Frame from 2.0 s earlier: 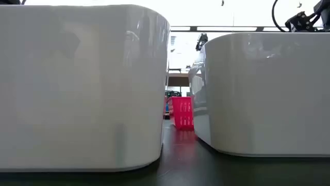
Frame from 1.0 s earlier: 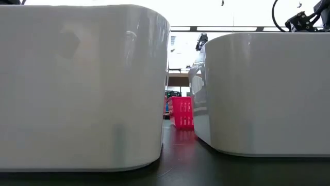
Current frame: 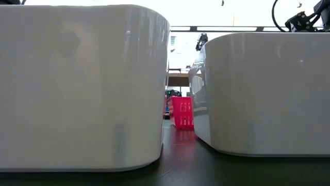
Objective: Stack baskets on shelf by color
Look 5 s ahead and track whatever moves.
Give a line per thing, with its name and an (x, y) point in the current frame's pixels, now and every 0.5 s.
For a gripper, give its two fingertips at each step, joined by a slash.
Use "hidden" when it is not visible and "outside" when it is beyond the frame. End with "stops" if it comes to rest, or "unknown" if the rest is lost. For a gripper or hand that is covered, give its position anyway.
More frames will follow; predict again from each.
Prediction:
left gripper: outside outside outside outside outside outside (74, 6)/(74, 6) (71, 11)/(71, 11) (104, 13)/(104, 13) (119, 17)/(119, 17) (121, 28)/(121, 28)
right gripper: (296, 59)/(296, 59) (296, 59)/(296, 59) (296, 59)/(296, 59) (296, 59)/(296, 59) (295, 58)/(295, 58) (267, 35)/(268, 36) (257, 20)/(258, 21) (258, 16)/(259, 17) (264, 0)/(265, 0) (263, 0)/(264, 0) (259, 0)/(260, 0)

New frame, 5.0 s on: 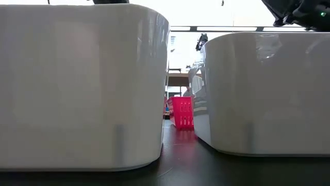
blue plastic basket: hidden hidden hidden hidden hidden hidden hidden (158, 24) (166, 41) (166, 59) (167, 60)
left gripper: (121, 28)/(121, 28) (106, 39)/(121, 39) (106, 65)/(126, 65) (106, 85)/(124, 85) (110, 75)/(122, 75) (114, 65)/(121, 65) (123, 45)/(125, 45) (148, 14)/(150, 14) (161, 34)/(163, 34) (161, 52)/(163, 52) (161, 54)/(163, 54)
right gripper: (259, 0)/(260, 0) (258, 0)/(259, 0) (258, 0)/(259, 0) (258, 0)/(259, 0) (256, 6)/(257, 6) (254, 11)/(255, 12) (252, 17)/(253, 18) (251, 21)/(252, 22) stops

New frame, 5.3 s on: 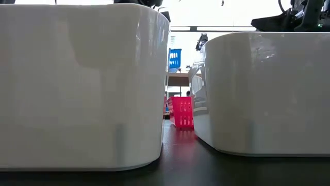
left gripper: (161, 55)/(163, 55) (161, 55)/(163, 55) (156, 55)/(167, 55) (154, 40)/(165, 40) (148, 22)/(159, 22) (137, 11)/(146, 11) outside outside outside outside outside
right gripper: (251, 22)/(252, 23) (251, 22)/(252, 23) (251, 22)/(252, 23) (249, 24)/(250, 25) (247, 26)/(249, 27) (231, 23)/(232, 24) (207, 47)/(209, 48) (197, 57)/(199, 58) (188, 67)/(189, 68) (195, 47)/(203, 48) (204, 28)/(218, 29)

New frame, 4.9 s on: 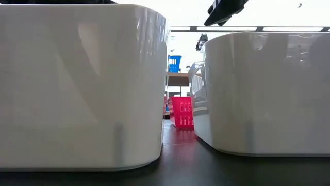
red plastic basket: (189, 113) (189, 113) (189, 113) (189, 113) (189, 113) (189, 111) (192, 99) (201, 51) (203, 17) (204, 43) (199, 62)
right gripper: (205, 25)/(219, 25) (199, 42)/(214, 44) (194, 56)/(218, 61) (198, 75)/(216, 78) (205, 94)/(213, 95) (208, 101)/(211, 101) (210, 89)/(212, 89) (214, 30)/(217, 31) (211, 8)/(213, 8) (206, 33)/(208, 34) (204, 50)/(207, 51)

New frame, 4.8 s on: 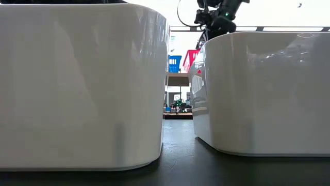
right gripper: (202, 54)/(204, 55) (206, 45)/(211, 45) (210, 36)/(219, 35) (214, 27)/(226, 25) (217, 28)/(226, 25) (220, 28)/(227, 25) (222, 29)/(227, 25) (222, 30)/(227, 26) (216, 30)/(222, 26) (202, 28)/(209, 25) (163, 34)/(171, 32)

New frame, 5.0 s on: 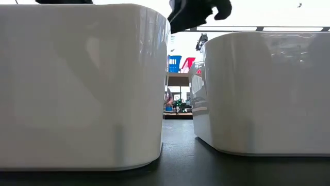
blue plastic basket: hidden hidden hidden hidden hidden (168, 18) (197, 10) (220, 20) (230, 38) (212, 31) (181, 37)
right gripper: (163, 34)/(171, 32) (152, 56)/(172, 58) (138, 89)/(154, 91) (140, 97)/(146, 99) (146, 79)/(148, 80) (176, 19)/(179, 20) (208, 2)/(211, 2) (226, 14)/(228, 14) (234, 32)/(236, 32) (214, 23)/(216, 24) (182, 27)/(184, 28)

